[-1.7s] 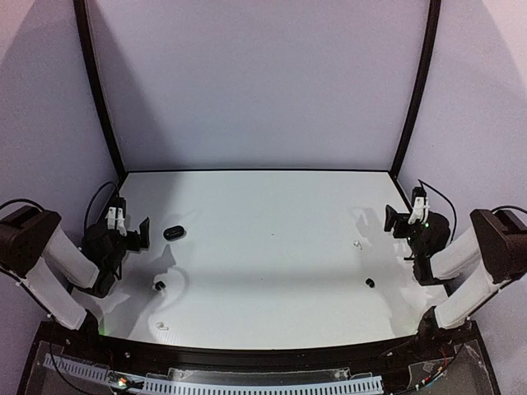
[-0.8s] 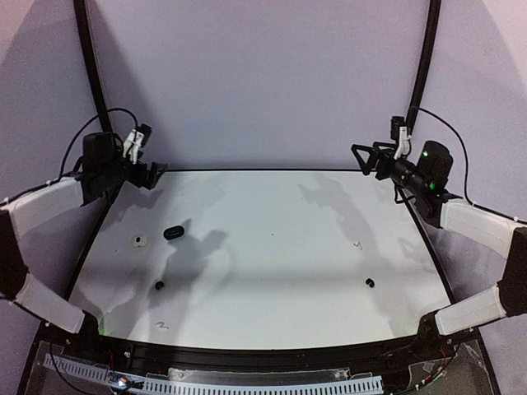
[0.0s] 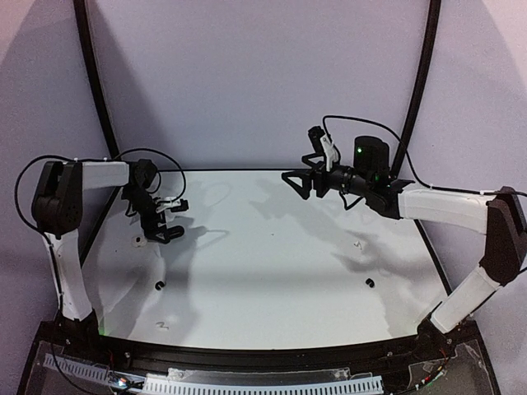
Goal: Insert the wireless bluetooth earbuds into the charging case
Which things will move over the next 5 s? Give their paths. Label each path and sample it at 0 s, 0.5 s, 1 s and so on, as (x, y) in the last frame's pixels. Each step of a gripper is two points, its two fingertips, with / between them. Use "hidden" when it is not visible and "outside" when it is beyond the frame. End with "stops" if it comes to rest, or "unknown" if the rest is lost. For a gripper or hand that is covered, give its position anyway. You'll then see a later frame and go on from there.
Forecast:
black charging case: (174, 233) (177, 230) (180, 224) (201, 171) (210, 171) (210, 167) (226, 158) (238, 150) (237, 151) stops
left gripper: (167, 242)/(162, 226) (171, 239)/(167, 224) (177, 233)/(173, 219) (200, 182)/(196, 162) (209, 182)/(208, 162) (209, 180)/(208, 158) (210, 179)/(207, 142) (218, 174)/(216, 140) (226, 168)/(224, 148) stops
right gripper: (282, 175)/(301, 158) (278, 174)/(298, 159) (273, 173)/(294, 159) (239, 158)/(258, 149) (216, 170)/(228, 158) (214, 169)/(221, 161) (230, 159)/(235, 152) (246, 151)/(249, 143) stops

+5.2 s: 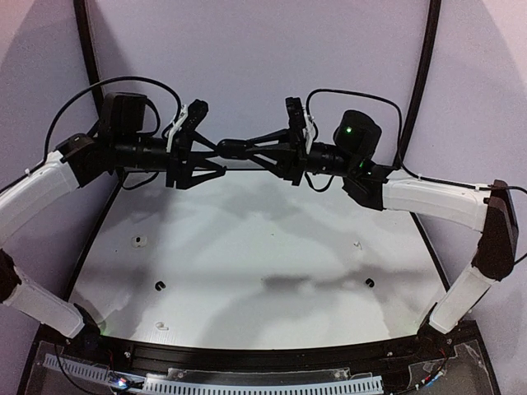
black charging case: (233, 149) (236, 141) (238, 138) (236, 137) (236, 137) (235, 136) (234, 135) (236, 142) (235, 145) (237, 152) (240, 158)
left gripper: (226, 171)/(219, 151) (229, 154)/(225, 137) (229, 149)/(225, 134) (230, 149)/(222, 135) (230, 148)/(222, 135) (231, 149)/(222, 134) (230, 147)/(222, 134) (231, 153)/(224, 138) (229, 156)/(223, 141) (229, 163)/(225, 148) (231, 171)/(227, 156)
right gripper: (244, 151)/(246, 141) (248, 144)/(249, 133) (249, 139)/(251, 129) (246, 138)/(248, 128) (246, 138)/(248, 128) (246, 138)/(247, 127) (245, 137)/(246, 126) (237, 143)/(241, 123) (231, 149)/(235, 129) (230, 150)/(235, 132) (232, 145)/(237, 128)

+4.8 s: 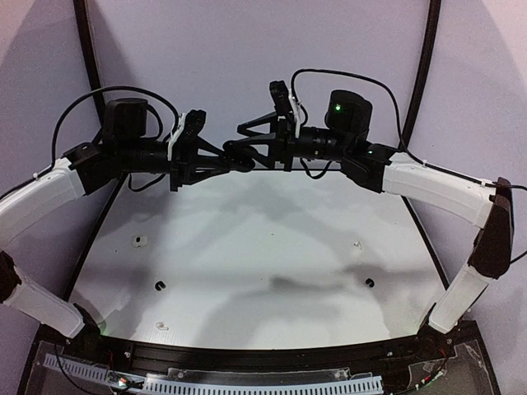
black charging case: (239, 157) (241, 160) (236, 159) (228, 156) (224, 154) (222, 156) (222, 156) (223, 156) (223, 158) (225, 161) (232, 169)
black earbud: (370, 283) (370, 283) (370, 283) (370, 283) (370, 283) (370, 283) (368, 283) (366, 284) (363, 282) (350, 253) (301, 218)
left gripper: (230, 170)/(226, 155) (233, 172)/(228, 158) (230, 172)/(225, 160) (223, 169)/(218, 158) (219, 169)/(213, 157) (217, 170)/(212, 157) (217, 170)/(212, 157) (218, 171)/(212, 158) (218, 173)/(212, 160) (219, 175)/(214, 162) (225, 183)/(221, 169)
right gripper: (231, 145)/(237, 128) (235, 144)/(237, 128) (289, 139)/(299, 129) (354, 184)/(368, 175) (377, 235)/(388, 224) (375, 268)/(382, 256) (370, 279)/(375, 268) (366, 287)/(369, 278) (362, 287)/(363, 279) (351, 258)/(350, 249) (302, 223)/(300, 215)

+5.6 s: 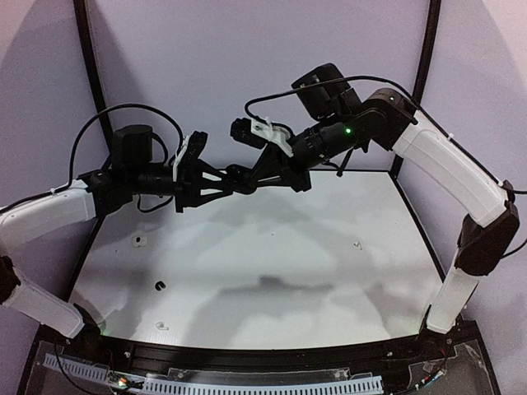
black charging case: (240, 179) (241, 179) (242, 179) (242, 179) (242, 179) (242, 177) (241, 172) (240, 168) (226, 156) (196, 139) (161, 137)
black earbud: (245, 180) (246, 180) (246, 180) (246, 181) (246, 180) (246, 179) (245, 175) (245, 171) (232, 158) (203, 140) (168, 136)
left gripper: (232, 192)/(228, 177) (233, 191)/(228, 177) (233, 191)/(229, 176) (233, 191)/(229, 177) (234, 190)/(229, 176) (235, 189)/(230, 175) (234, 185)/(229, 171) (232, 181)/(227, 168) (220, 169)/(215, 157) (194, 151)/(188, 142) (161, 149)/(154, 141)
right gripper: (248, 185)/(245, 177) (248, 185)/(245, 177) (249, 185)/(245, 177) (249, 184)/(245, 177) (249, 183)/(245, 176) (249, 182)/(245, 175) (247, 179)/(243, 168) (242, 163)/(242, 147) (249, 132)/(258, 115) (254, 110)/(272, 94) (206, 173)/(223, 157)

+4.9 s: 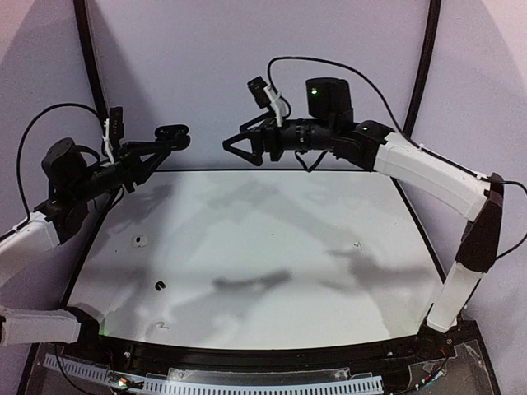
black charging case: (172, 138) (133, 133) (132, 145) (134, 149) (136, 151) (138, 153) (143, 156) (148, 158) (150, 159) stops
black earbud: (179, 138) (140, 131) (138, 144) (140, 147) (142, 150) (145, 153) (149, 155) (154, 158) (156, 159) stops
black earbud: (160, 286) (160, 286) hidden hidden hidden hidden hidden hidden (277, 297) stops
left gripper: (171, 151)/(165, 142) (135, 146)/(128, 138) (133, 158)/(126, 151) (135, 162)/(128, 154) (137, 164)/(130, 156) (140, 166)/(132, 158) (144, 168)/(137, 161) (149, 171)/(142, 163) (150, 172)/(143, 164) stops
right gripper: (222, 145)/(240, 128) (166, 245)/(181, 230) (151, 279)/(166, 269) (157, 285)/(168, 276) (165, 288)/(172, 280) (172, 292)/(176, 284) (220, 295)/(225, 288) (270, 299)/(280, 293) (273, 281)/(289, 271) (278, 277)/(289, 260) (279, 295)/(280, 269)

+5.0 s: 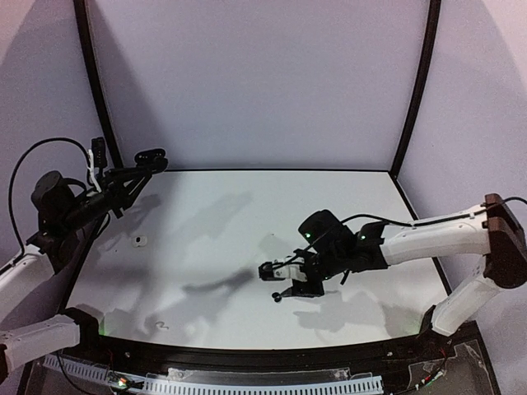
black earbud: (277, 297) (277, 297) (276, 296) (279, 290) (284, 280) (285, 275) (285, 274) (285, 274) hidden hidden (284, 273)
right gripper: (279, 295)/(280, 269) (278, 306)/(274, 282) (277, 304)/(274, 288) (278, 295)/(278, 285) (281, 282)/(286, 277) (280, 275)/(290, 272) (276, 269)/(291, 266) (274, 259)/(284, 250) (278, 281)/(283, 265) (279, 284)/(284, 268) (281, 278)/(285, 269)

